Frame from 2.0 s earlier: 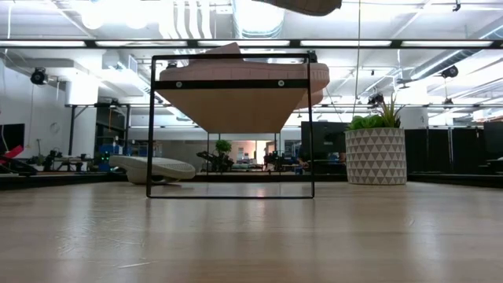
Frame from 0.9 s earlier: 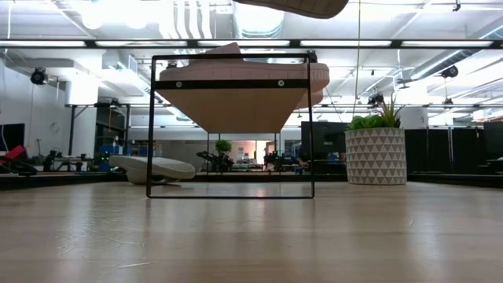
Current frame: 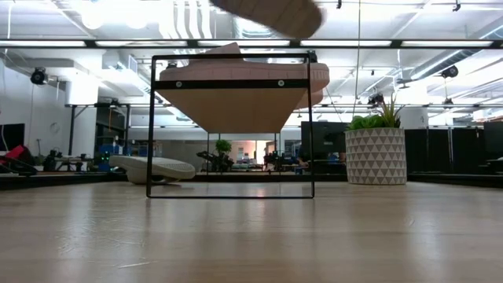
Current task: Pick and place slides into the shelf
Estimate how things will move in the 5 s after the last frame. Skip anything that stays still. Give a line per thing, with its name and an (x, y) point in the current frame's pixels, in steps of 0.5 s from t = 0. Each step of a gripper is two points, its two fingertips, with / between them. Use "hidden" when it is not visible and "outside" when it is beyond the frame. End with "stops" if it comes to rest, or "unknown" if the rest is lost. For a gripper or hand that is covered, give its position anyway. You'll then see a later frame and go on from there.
off-white slide sandal: (266, 11) (256, 14) (254, 16) (255, 17) (254, 17) (254, 16) (269, 20) hidden hidden hidden hidden

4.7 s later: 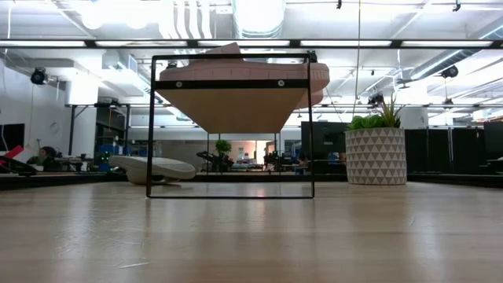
off-white slide sandal: hidden hidden hidden (237, 6) (241, 7) (237, 8) (238, 11) (247, 19) (251, 35) (253, 27) (253, 9)
robot's left gripper: outside outside outside (217, 3)/(217, 5) (218, 2)/(218, 5) (218, 2)/(218, 5) outside outside outside outside outside
robot's right gripper: outside outside outside outside outside outside outside outside (259, 5)/(259, 5) (268, 0)/(268, 0) outside

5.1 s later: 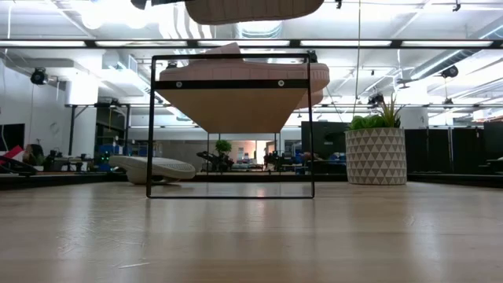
off-white slide sandal: (254, 7) (251, 5) (243, 5) (241, 6) (239, 6) (236, 6) (234, 6) (236, 6) (238, 5) (240, 8) (243, 27)
robot's left gripper: outside outside/(205, 3) (196, 3)/(197, 5) (195, 4)/(196, 6) (195, 2)/(195, 4) (197, 3)/(197, 6) (196, 4)/(196, 6) (196, 6)/(197, 8) (198, 2)/(199, 4) outside/(200, 1) outside

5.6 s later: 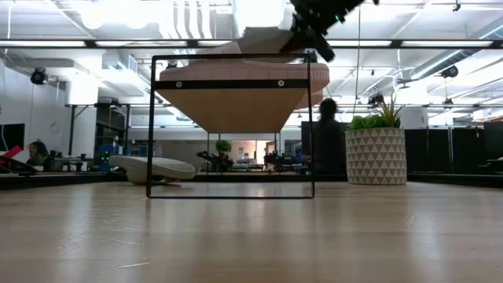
off-white slide sandal: (247, 50) (258, 64) (260, 88) (259, 101) (259, 103) (259, 105) (258, 105) (262, 106) stops
robot's left gripper: outside outside outside outside outside outside outside outside outside outside outside/(188, 1)
robot's right gripper: (280, 48)/(279, 48) (292, 68)/(292, 67) (288, 95)/(288, 94) (290, 107)/(290, 106) (293, 113)/(292, 111) (297, 112)/(294, 108) (300, 93)/(294, 91) (300, 92)/(294, 89) (299, 76)/(292, 74) (301, 99)/(292, 90) (289, 105)/(283, 96)

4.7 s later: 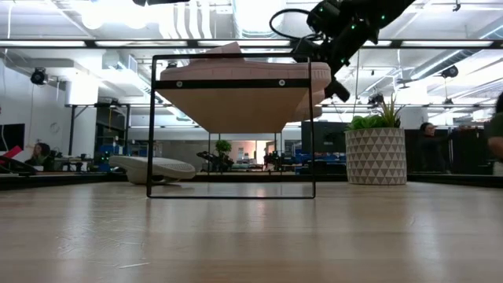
robot's left gripper: outside outside/(188, 2) outside/(188, 2) outside/(188, 2) outside/(188, 2) outside/(187, 2) (180, 11)/(185, 17) (161, 65)/(163, 70) (156, 93)/(147, 103) (127, 117)/(113, 125) (131, 131)/(119, 140)
robot's right gripper: (295, 106)/(287, 96) (288, 103)/(284, 98) (280, 94)/(280, 94) (282, 98)/(282, 97) (284, 100)/(281, 96) (288, 99)/(282, 91) (293, 76)/(292, 69) (296, 44)/(299, 40) (299, 53)/(300, 49) (300, 61)/(301, 57) (300, 62)/(301, 57)

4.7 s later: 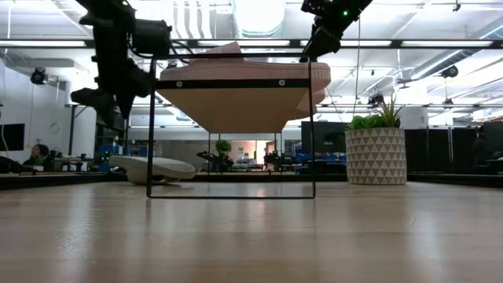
off-white slide sandal: (152, 169) (152, 169) (152, 169) (152, 169) (149, 156) (146, 139) (142, 123) (156, 71) (192, 34) (208, 36) (222, 33)
robot's left gripper: (126, 121)/(113, 129) (128, 143)/(114, 153) (133, 153)/(121, 164) (133, 160)/(122, 173) (137, 168)/(128, 182) (139, 164)/(136, 168) (126, 132)/(124, 135) (146, 83)/(146, 85) (178, 56)/(178, 56) (192, 70)/(191, 70) (201, 62)/(200, 62)
robot's right gripper: (300, 62)/(301, 57) (300, 63)/(301, 59) (301, 64)/(301, 60) (300, 64)/(301, 60) (299, 63)/(300, 59) (299, 63)/(300, 59) (299, 62)/(299, 59) (296, 60)/(296, 56) outside outside outside

